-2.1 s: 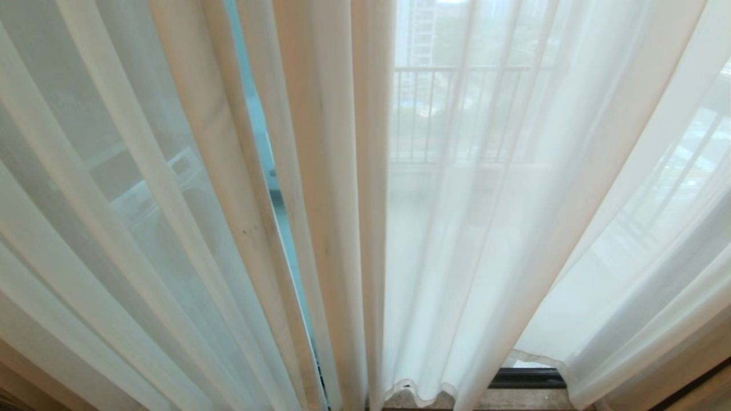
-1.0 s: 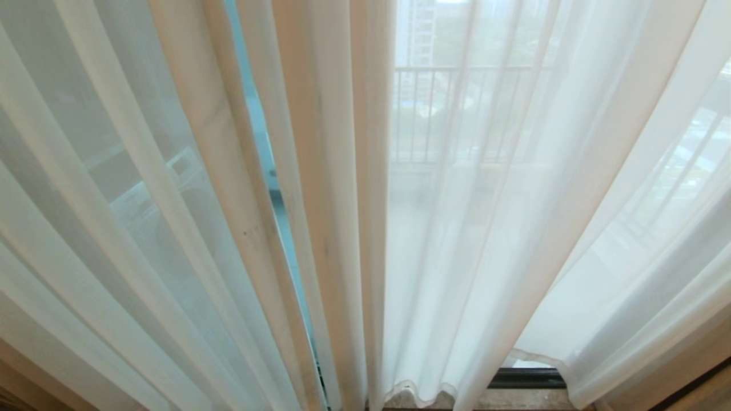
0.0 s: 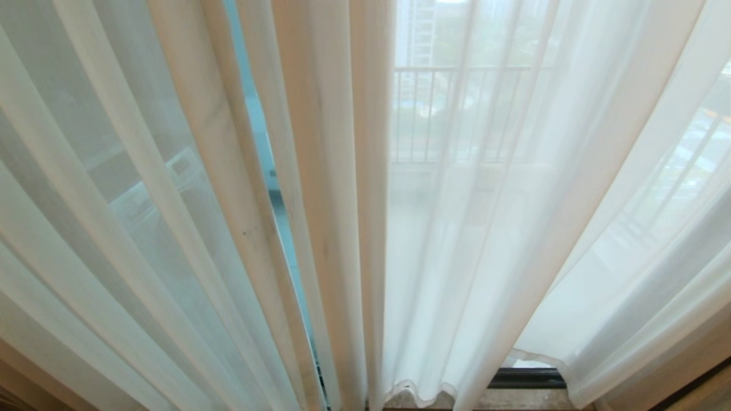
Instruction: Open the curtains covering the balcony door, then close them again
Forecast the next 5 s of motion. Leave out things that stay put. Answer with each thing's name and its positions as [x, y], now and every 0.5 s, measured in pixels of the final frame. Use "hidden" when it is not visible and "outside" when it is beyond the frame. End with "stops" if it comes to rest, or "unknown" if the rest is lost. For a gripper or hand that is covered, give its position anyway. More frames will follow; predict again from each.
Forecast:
robot's left gripper: outside outside outside [77, 343] [150, 262] [187, 241] [197, 245] [206, 212] [210, 194] [215, 178] [214, 176]

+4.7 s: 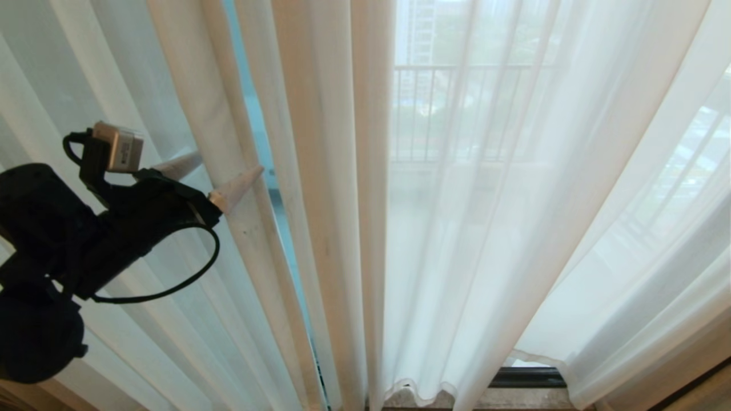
white sheer curtain: [139, 207] [139, 207] [139, 207] [139, 207] [140, 208] [141, 208] [138, 208] [131, 211] [123, 214] [117, 213] [116, 211]
robot's left gripper: [215, 178] [215, 173] [218, 171] [221, 157] [221, 157] [220, 158] [210, 147] [176, 125] [131, 111] [115, 114] [115, 114]

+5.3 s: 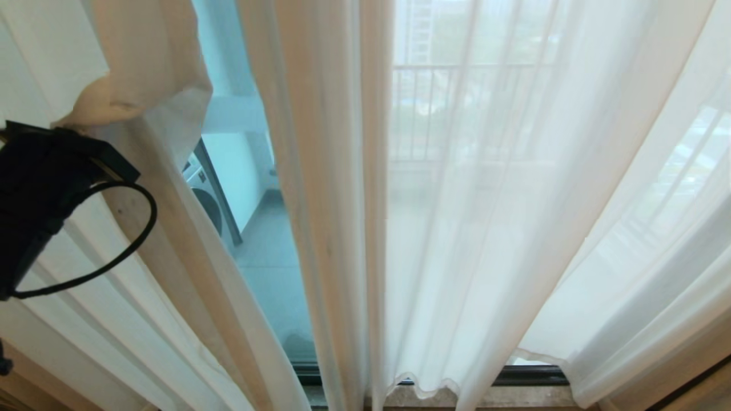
white sheer curtain: [118, 209] [140, 201] [160, 196] [180, 191] [203, 188] [221, 185] [234, 183] [253, 180] [248, 178] [238, 178] [236, 178]
robot's left gripper: [116, 116] [121, 123] [123, 124] [124, 125] [125, 126] [125, 125] [125, 125] [127, 131] [127, 134] [128, 136] [112, 97]

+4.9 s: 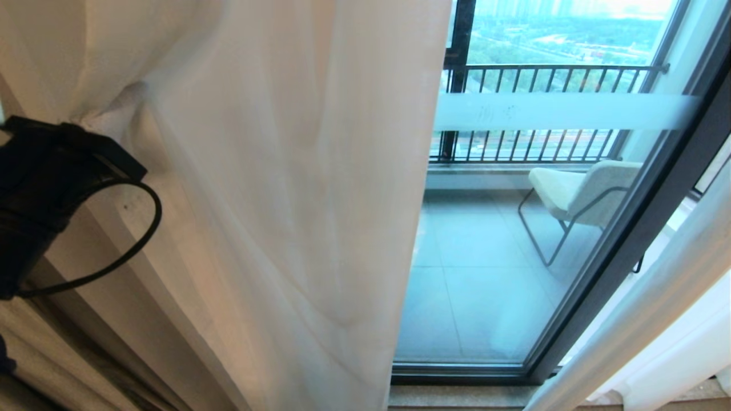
white sheer curtain: [239, 178] [229, 177] [215, 177] [180, 195] [145, 207] [116, 219] [109, 225] [112, 227] [106, 234] [98, 243] [90, 250]
robot's left gripper: [125, 112] [32, 52] outside stops

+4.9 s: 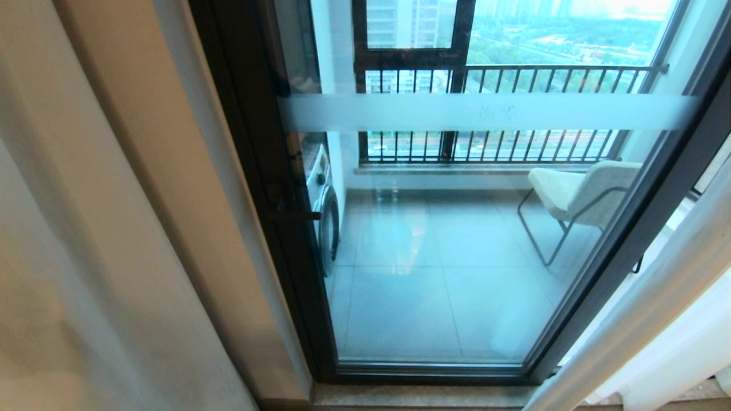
white sheer curtain: [90, 250] [89, 252] [93, 248] [101, 240] [106, 231] [111, 222] [111, 210] [108, 198] stops

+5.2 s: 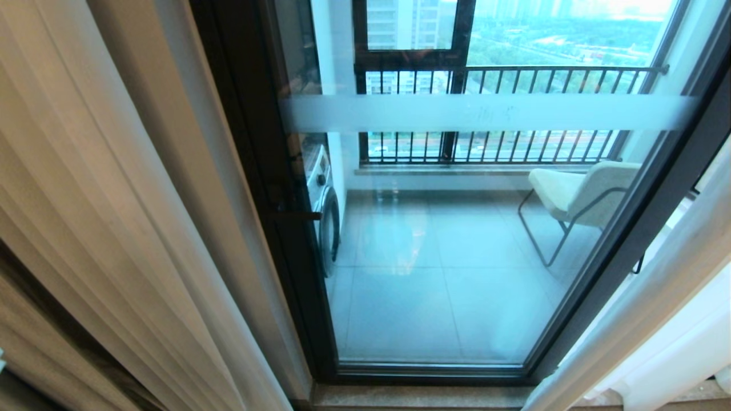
robot's left gripper: outside outside outside [27, 404] outside outside outside stops

